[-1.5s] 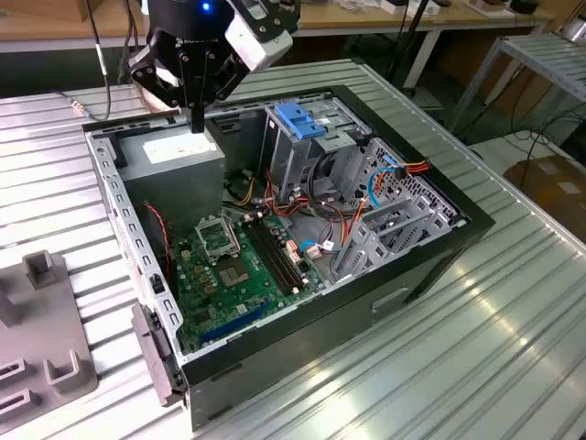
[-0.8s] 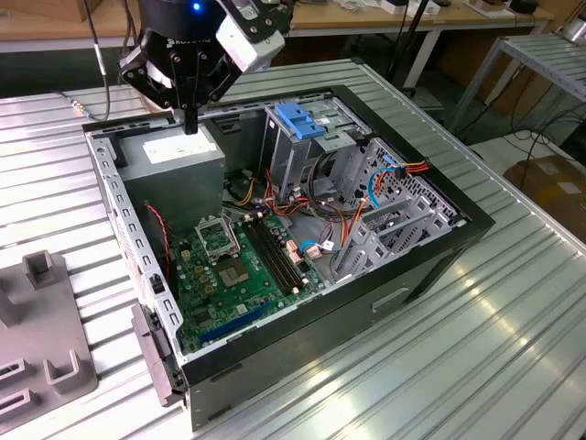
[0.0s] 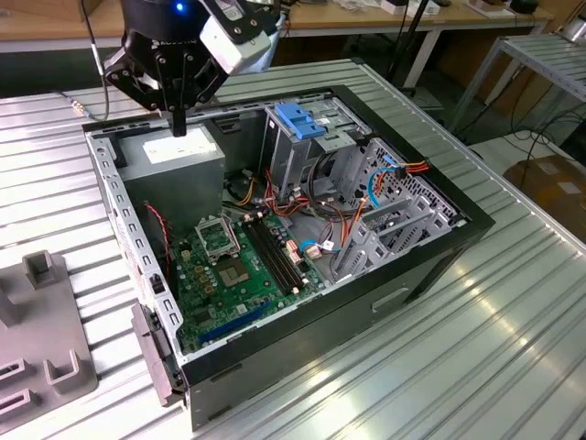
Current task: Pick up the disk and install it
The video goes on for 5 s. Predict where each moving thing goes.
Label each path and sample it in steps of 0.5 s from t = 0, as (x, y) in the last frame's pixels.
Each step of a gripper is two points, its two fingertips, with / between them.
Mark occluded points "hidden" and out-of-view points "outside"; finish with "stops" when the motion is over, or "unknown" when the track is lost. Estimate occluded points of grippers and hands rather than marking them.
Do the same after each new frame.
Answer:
gripper: (180, 134)/(180, 134) (174, 135)/(174, 135) (168, 137)/(168, 137) (160, 138)/(160, 138) (151, 140)/(151, 140) (141, 142)/(141, 142) (132, 144)/(132, 144) (123, 146)/(123, 146) (112, 148)/(111, 148) (99, 151)/(99, 151) (88, 153)/(87, 153)

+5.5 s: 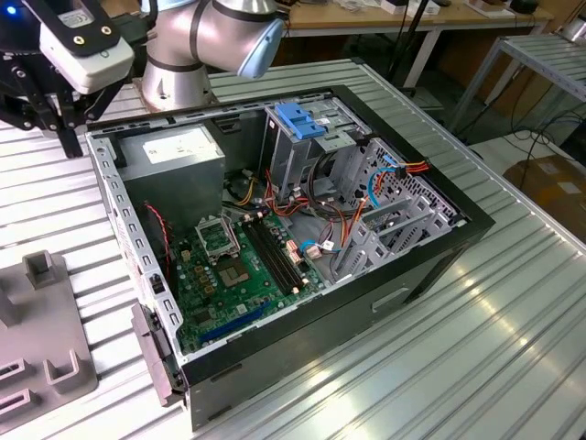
gripper: (76, 156)/(76, 156) (61, 159)/(60, 159) (48, 161)/(48, 161) (32, 165)/(31, 165) outside outside outside outside outside outside outside

